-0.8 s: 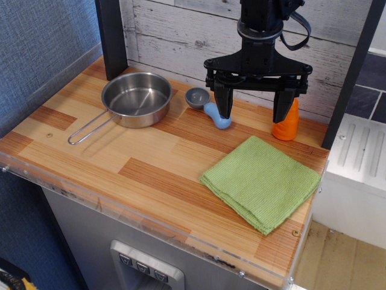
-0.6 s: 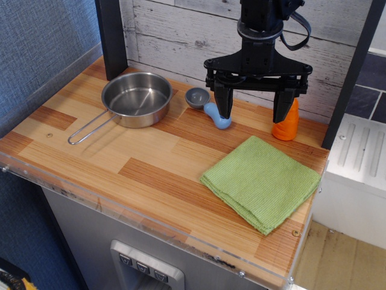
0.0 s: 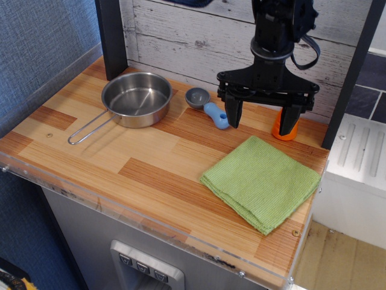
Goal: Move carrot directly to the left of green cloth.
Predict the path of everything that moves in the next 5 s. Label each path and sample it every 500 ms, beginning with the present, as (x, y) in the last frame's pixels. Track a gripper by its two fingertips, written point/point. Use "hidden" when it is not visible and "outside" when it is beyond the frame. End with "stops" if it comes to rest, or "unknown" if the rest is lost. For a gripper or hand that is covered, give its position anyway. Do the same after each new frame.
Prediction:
orange toy carrot: (286, 120) (286, 120) (286, 120) (292, 121) (285, 114) (266, 110) (212, 125) (163, 152) (156, 169) (155, 181) (155, 184)
black robot gripper: (234, 128)/(283, 135) (250, 128)/(296, 134) (263, 130)/(304, 139) (275, 131)/(306, 140) (269, 124)/(298, 133) (249, 120)/(279, 130) (195, 137)/(227, 143) (146, 166)/(181, 168) (140, 183)/(174, 184) (137, 194)/(175, 193) (134, 197)/(183, 195)

